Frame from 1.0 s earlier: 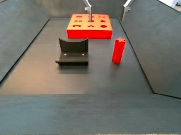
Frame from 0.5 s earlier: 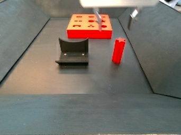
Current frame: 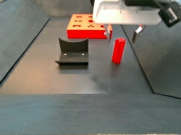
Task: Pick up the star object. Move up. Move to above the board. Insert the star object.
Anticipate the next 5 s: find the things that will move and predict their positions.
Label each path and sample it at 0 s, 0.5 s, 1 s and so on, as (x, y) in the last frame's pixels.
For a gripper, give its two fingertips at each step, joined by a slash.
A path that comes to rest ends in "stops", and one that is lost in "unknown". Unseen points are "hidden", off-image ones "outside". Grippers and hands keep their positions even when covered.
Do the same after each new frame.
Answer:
red star peg: (119, 51) (121, 51) (121, 50) (123, 47) (125, 38) (133, 27) (140, 15) hidden hidden hidden hidden
gripper: (109, 42)/(132, 42) (115, 53)/(125, 53) (115, 52)/(124, 52) (116, 51)/(126, 51) (118, 40)/(128, 40) (124, 31)/(135, 31) (131, 15)/(144, 16) outside outside outside outside

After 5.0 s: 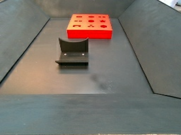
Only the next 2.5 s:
red star peg: hidden hidden hidden (105, 4) (104, 8) (103, 13)
gripper: outside outside outside (101, 1)/(108, 1) (99, 12)/(106, 12) (100, 17)/(106, 16)

